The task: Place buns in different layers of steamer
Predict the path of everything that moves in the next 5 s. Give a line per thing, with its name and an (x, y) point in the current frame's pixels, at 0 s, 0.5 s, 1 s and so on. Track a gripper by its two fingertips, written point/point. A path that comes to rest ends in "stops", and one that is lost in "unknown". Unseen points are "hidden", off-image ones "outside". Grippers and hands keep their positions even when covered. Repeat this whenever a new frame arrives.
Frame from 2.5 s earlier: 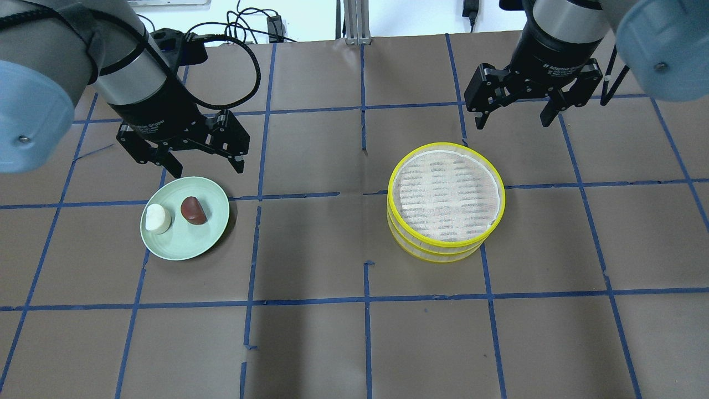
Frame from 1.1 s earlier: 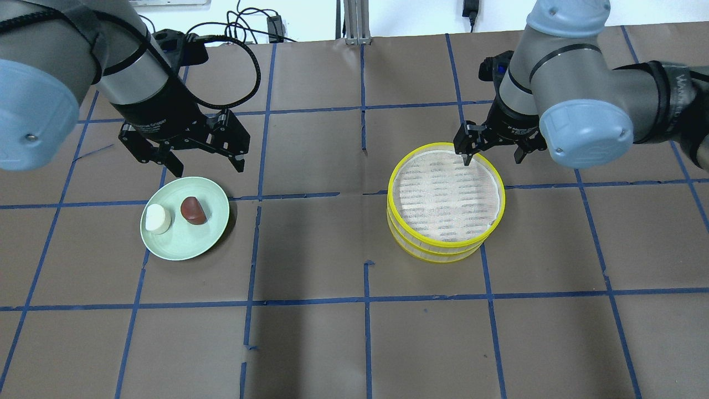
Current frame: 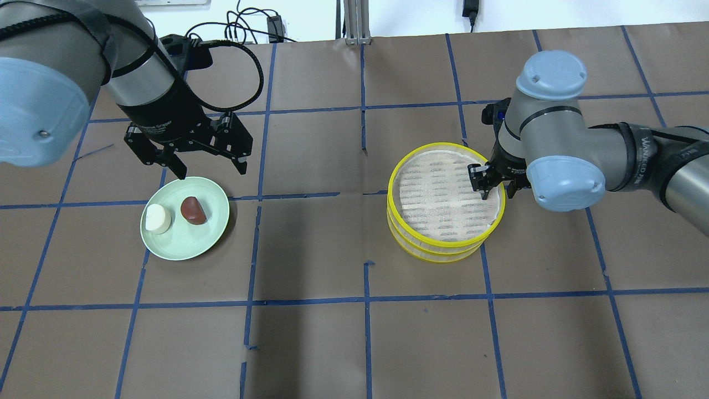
yellow-rimmed steamer tier: (445, 196) (446, 192) (456, 172) (482, 159) (552, 162) (617, 164) (624, 168) stops
robot's left gripper: (186, 176)/(241, 171) (186, 177)/(241, 172) (185, 177)/(241, 171) (152, 168)/(202, 165) (112, 186)/(153, 185) (96, 210)/(134, 210) (129, 210)/(164, 209) (144, 213)/(177, 213) (145, 214)/(174, 216) (150, 215)/(169, 217) (153, 213)/(165, 214)
robot's right gripper: (493, 204)/(523, 203) (508, 202)/(512, 202) (516, 188)/(521, 188) (546, 158)/(551, 158) (625, 158)/(630, 158) (704, 173)/outside outside stops

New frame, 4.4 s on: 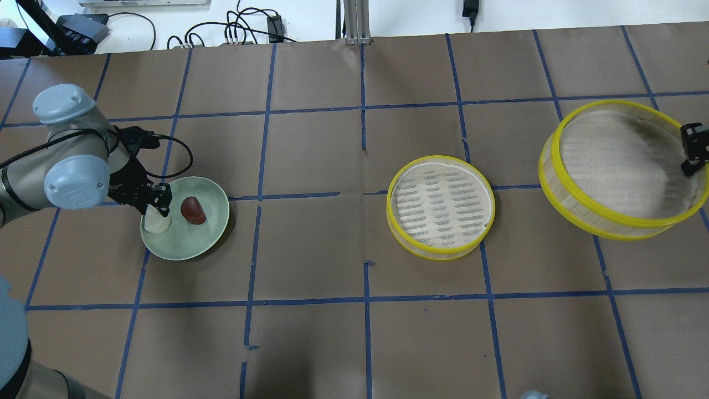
yellow-rimmed steamer tier: (624, 170) (624, 170) (624, 170) (624, 170) (624, 170) (624, 171) (624, 170) (625, 170) (621, 169) (573, 165) (513, 168)
white bun: (157, 218) (152, 213) (146, 207) (197, 177) (290, 157) (385, 171) (420, 188) (421, 200) (412, 205) stops
robot's left gripper: (150, 216)/(170, 217) (153, 215)/(166, 216) (151, 205)/(154, 205) (176, 171)/(179, 170) (284, 147)/(287, 146) (393, 166)/(396, 165) (428, 186)/(433, 184) (420, 198)/(448, 183) (417, 193)/(449, 176) (323, 161)/(361, 145) (229, 152)/(270, 142)
robot's right gripper: outside outside outside outside outside outside outside outside outside (690, 174)/(696, 174) (575, 173)/(580, 173)

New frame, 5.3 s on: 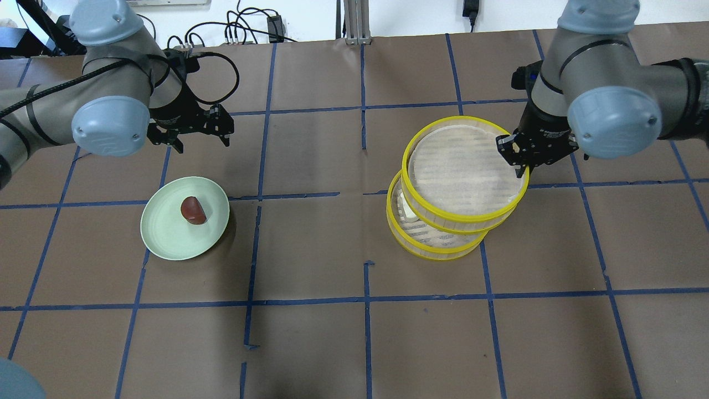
yellow-rimmed steamer tier: (464, 175) (443, 184) (442, 191) (443, 195) stops
reddish-brown bun: (193, 209) (193, 209) (193, 209) (193, 209) (193, 209) (193, 209) (193, 209) (193, 209) (193, 209) (189, 203) (210, 179)
robot's left gripper: (187, 153)/(230, 146) (181, 161)/(223, 156) (181, 159)/(223, 154) (181, 159)/(223, 154) (181, 159)/(223, 154) (175, 156)/(217, 151) (158, 178)/(198, 173) (173, 217)/(210, 212) (180, 226)/(213, 221) (188, 220)/(202, 218) (185, 185)/(189, 184)
robot's right gripper: (532, 183)/(537, 183) (507, 193)/(511, 193) (507, 199)/(511, 199) (507, 205)/(512, 205) (504, 207)/(514, 207) (497, 186)/(542, 183) (513, 141)/(571, 137) (508, 129)/(571, 127) stops

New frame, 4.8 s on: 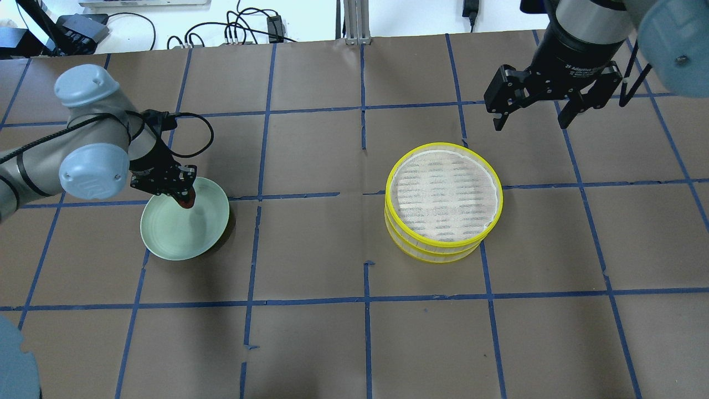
reddish-brown bun: (184, 195) (243, 157) (339, 151) (416, 171) (440, 190) (442, 201) (443, 209) stops
robot's left gripper: (186, 204)/(190, 203) (221, 160)/(224, 159) (345, 151)/(349, 149) (429, 180)/(433, 179) (434, 199)/(458, 188) (425, 198)/(466, 180) (364, 172)/(409, 154) (192, 161)/(246, 155) (134, 192)/(195, 185) (163, 166)/(219, 159) (169, 156)/(225, 149)
robot's right gripper: (509, 131)/(572, 129) (519, 133)/(584, 131) (531, 133)/(597, 132) (563, 130)/(630, 131) (565, 129)/(633, 131) (564, 128)/(632, 130) (562, 125)/(630, 128) (545, 125)/(611, 129) (513, 131)/(578, 130) (510, 117)/(575, 115) (509, 121)/(574, 119)

